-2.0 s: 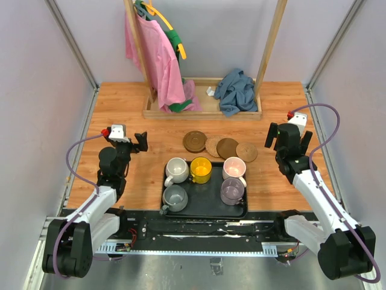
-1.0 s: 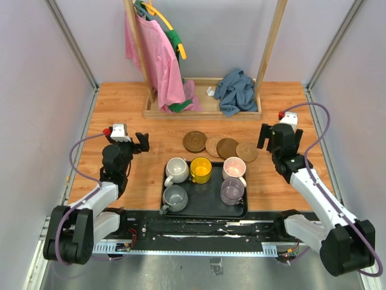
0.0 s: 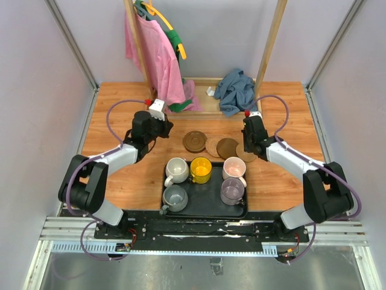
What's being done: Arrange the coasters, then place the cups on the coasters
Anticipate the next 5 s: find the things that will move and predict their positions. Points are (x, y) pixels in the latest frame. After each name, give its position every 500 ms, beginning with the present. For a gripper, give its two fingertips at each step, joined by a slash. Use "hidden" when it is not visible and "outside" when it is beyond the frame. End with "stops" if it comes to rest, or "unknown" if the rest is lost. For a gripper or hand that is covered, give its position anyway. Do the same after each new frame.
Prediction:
dark wooden coaster: (195, 141) (195, 141) (194, 140) (191, 136) (182, 130) (178, 129) (177, 129) hidden hidden hidden hidden
dark wooden coaster: (195, 143) (195, 143) (195, 142) (194, 139) (184, 133) (179, 130) (179, 130) hidden hidden hidden hidden
woven tan coaster: (217, 146) (217, 146) (216, 146) (216, 145) (216, 145) (216, 145) (216, 145) (213, 145) (207, 146) stops
dark wooden coaster: (228, 148) (228, 148) (228, 147) (229, 147) (229, 147) (229, 147) (228, 147) (224, 146) (215, 144) (214, 144) (211, 143)
woven tan coaster: (247, 152) (247, 152) (248, 148) (254, 144) stops
robot's left gripper: (173, 124)/(173, 124) (191, 136)/(191, 136) (195, 134)/(195, 134) (186, 130)/(186, 130) (172, 129)/(172, 129) (170, 133)/(170, 133) (183, 133)/(184, 134) (199, 134)/(200, 134) (199, 142)/(200, 142) (202, 139)/(204, 139) (203, 140)/(205, 141)
robot's right gripper: (248, 146)/(250, 146) (243, 150)/(245, 150) (246, 146)/(247, 146) (252, 143)/(253, 143) (234, 133)/(254, 133) (222, 147)/(241, 144) (219, 148)/(237, 146) (216, 141)/(232, 142) (210, 140)/(224, 141) (214, 144)/(228, 146) (208, 145)/(221, 148)

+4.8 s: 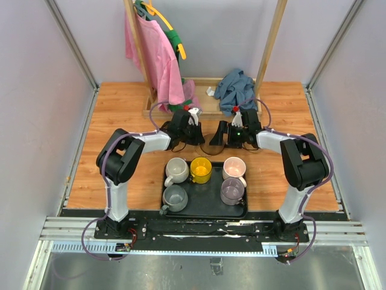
dark wooden coaster: (212, 144) (207, 141) (202, 139) (196, 135) (193, 134) (192, 135) (192, 135) (193, 135) (195, 134) (196, 132) (197, 130)
robot's left gripper: (203, 141)/(205, 141) (205, 140)/(206, 140) (208, 141)/(208, 141) (206, 135)/(206, 135) (198, 143)/(202, 143) (182, 133)/(188, 133) (175, 142)/(184, 141) (178, 141)/(190, 136) (184, 139)/(193, 135) (188, 137)/(195, 134) (196, 135)/(196, 135)
robot's right gripper: (210, 144)/(223, 147) (206, 145)/(217, 149) (202, 141)/(212, 147) (199, 132)/(205, 138) (191, 116)/(195, 120) (195, 124)/(204, 124) (197, 133)/(207, 134) (196, 129)/(205, 130) stops

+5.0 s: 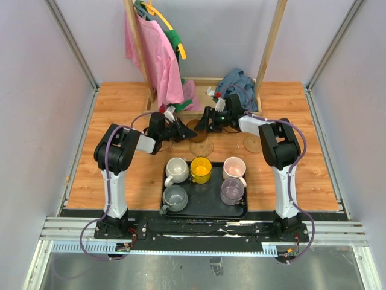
woven tan coaster: (201, 147) (200, 147) (200, 147) (200, 147) (200, 147) (200, 147) (200, 147) (199, 146) (196, 142) stops
dark wooden coaster: (197, 130) (194, 129) hidden hidden hidden (207, 134) (207, 134) (207, 134) (210, 134) (221, 137) (224, 139)
robot's left gripper: (196, 135)/(196, 135) (193, 132)/(194, 133) (203, 131)/(204, 132) (203, 132)/(208, 138) (204, 130)/(216, 144) (195, 130)/(201, 134) (201, 141)/(203, 143) (200, 146)/(203, 147) (193, 140)/(196, 141) (195, 135)/(197, 136) (194, 138)/(198, 139)
robot's right gripper: (195, 130)/(203, 132) (199, 121)/(212, 121) (221, 113)/(241, 113) (232, 118)/(253, 119) (234, 117)/(255, 118) (229, 124)/(237, 123) (212, 126)/(217, 125) (204, 137)/(209, 136) (215, 134)/(219, 134) (225, 138)/(230, 137) (227, 137)/(234, 136)

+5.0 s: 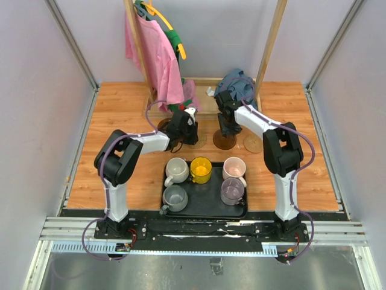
dark wooden coaster: (169, 127) hidden (171, 128) (171, 128) (164, 128) (153, 130) (148, 135) stops
robot's left gripper: (193, 138)/(198, 139) (178, 119)/(195, 122) (160, 125)/(178, 125) (155, 128)/(173, 126) (154, 129)/(158, 128) (141, 132)/(146, 130) (129, 139)/(133, 137) (126, 135)/(137, 130) (130, 134)/(141, 129) (134, 131)/(143, 127) (135, 130)/(144, 127)
robot's right gripper: (227, 136)/(233, 135) (219, 123)/(233, 120) (211, 131)/(230, 127) (210, 131)/(229, 127) (207, 133)/(226, 128) (207, 133)/(225, 129) (205, 134)/(224, 129) (186, 128)/(199, 121) (180, 132)/(183, 130) (174, 130)/(177, 129) (171, 133)/(179, 127)

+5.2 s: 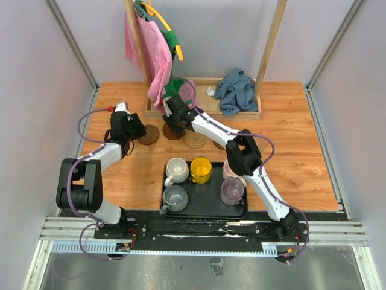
woven tan coaster: (255, 143) (255, 143) (255, 143) hidden hidden (255, 143) (255, 143) (255, 143) (259, 139) (261, 137) (261, 137)
robot's left gripper: (136, 130)/(144, 127) (144, 128)/(145, 128) (147, 132)/(147, 132) (150, 131)/(150, 131) (157, 122)/(158, 122) (175, 125)/(177, 125) (180, 133)/(181, 133) (178, 135)/(179, 135) (181, 133)/(182, 133) (187, 128)/(188, 128) (185, 127)/(187, 127)
robot's right gripper: (173, 132)/(177, 129) (173, 133)/(175, 133) (171, 139)/(172, 138) (177, 134)/(181, 130) (216, 128)/(236, 122) (239, 134)/(259, 132) (245, 142)/(260, 143) (250, 146)/(252, 146) (254, 141)/(256, 142) (258, 139)/(260, 139) (242, 133)/(244, 133)

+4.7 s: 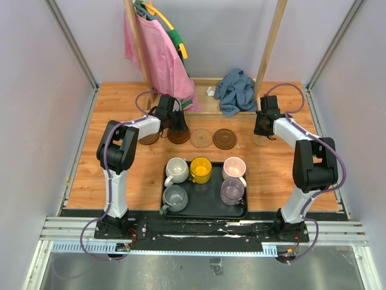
woven tan coaster: (201, 138) (201, 138) (201, 138) (203, 136) (205, 134) stops
dark wooden coaster: (224, 139) (224, 139) (224, 139) (225, 139) (228, 138) (232, 135) stops
robot's left gripper: (186, 128)/(188, 128) (188, 126)/(191, 126) (203, 136)/(206, 137) (206, 135)/(208, 135) (209, 133)/(212, 133) (211, 134)/(214, 135) (211, 134)/(214, 135) (211, 134)/(214, 134) (206, 123)/(213, 125) (207, 128)/(211, 129) (207, 133)/(210, 134)
robot's right gripper: (256, 133)/(258, 134) (231, 140)/(233, 140) (224, 140)/(226, 140) (222, 138)/(224, 138) (230, 135)/(232, 135) (233, 134)/(235, 134) (236, 137)/(237, 137) (235, 137)/(237, 137) (235, 124)/(238, 124) (239, 128)/(242, 128) (244, 127)/(247, 127)

